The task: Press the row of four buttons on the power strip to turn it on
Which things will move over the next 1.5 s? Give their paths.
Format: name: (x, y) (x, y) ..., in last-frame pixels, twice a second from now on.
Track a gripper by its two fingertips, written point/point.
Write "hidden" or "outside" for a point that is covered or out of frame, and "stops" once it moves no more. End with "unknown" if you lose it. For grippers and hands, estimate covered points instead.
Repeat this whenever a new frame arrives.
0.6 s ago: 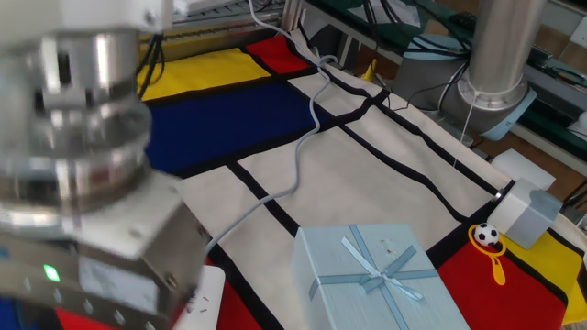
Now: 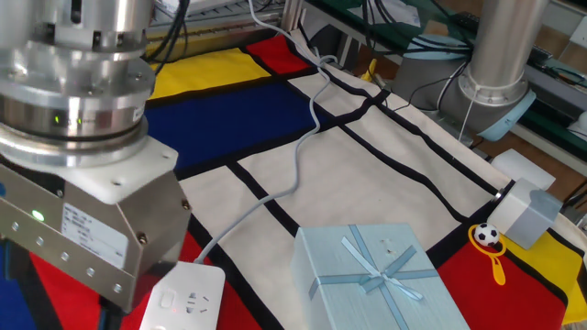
two-finger robot gripper: (16, 283)/(106, 328) (22, 283)/(111, 328) (38, 268)/(122, 328) (60, 234)/(136, 295)

